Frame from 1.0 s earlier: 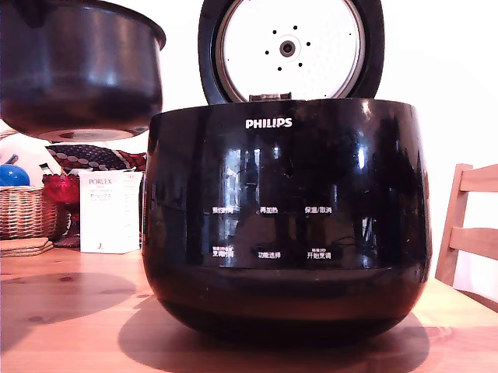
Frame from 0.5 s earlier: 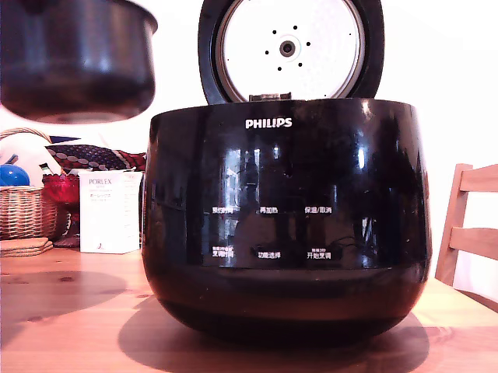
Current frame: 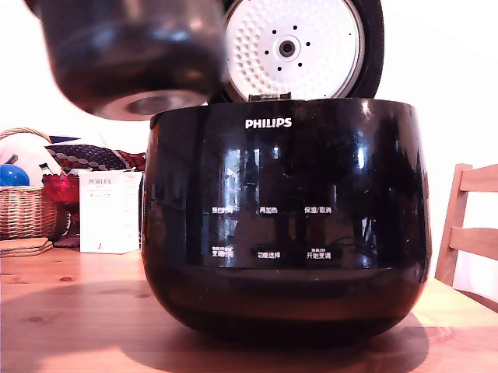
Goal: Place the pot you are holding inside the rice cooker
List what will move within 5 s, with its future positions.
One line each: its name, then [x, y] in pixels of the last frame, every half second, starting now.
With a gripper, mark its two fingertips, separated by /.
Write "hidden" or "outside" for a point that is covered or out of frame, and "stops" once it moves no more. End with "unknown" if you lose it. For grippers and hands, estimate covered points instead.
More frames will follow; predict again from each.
black inner pot: [131, 40] [204, 23] [254, 39] [280, 62] [278, 71] [277, 83] [280, 127] [284, 141] [285, 144] [284, 159] [284, 174]
black robot gripper: [90, 0]/[101, 0] [150, 0]/[161, 0] [192, 0]/[203, 0] [226, 25]/[236, 22] [226, 36]/[237, 33] [227, 49]/[237, 45] [235, 93]/[244, 90] [240, 100]/[251, 96] [242, 101]/[251, 97] [238, 107]/[252, 102] [230, 110]/[244, 106]

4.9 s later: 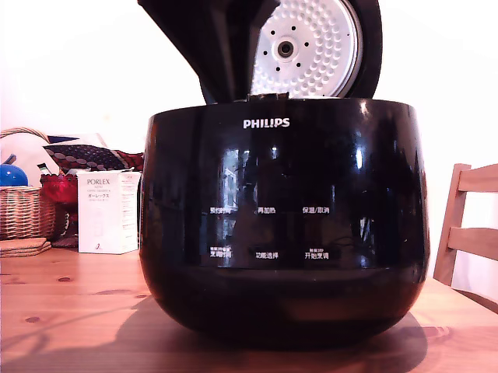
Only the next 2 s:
black robot gripper: [230, 119]/[245, 114] [232, 77]/[242, 71] [204, 73]/[211, 69] [171, 57]/[178, 54] [148, 11]/[153, 9]

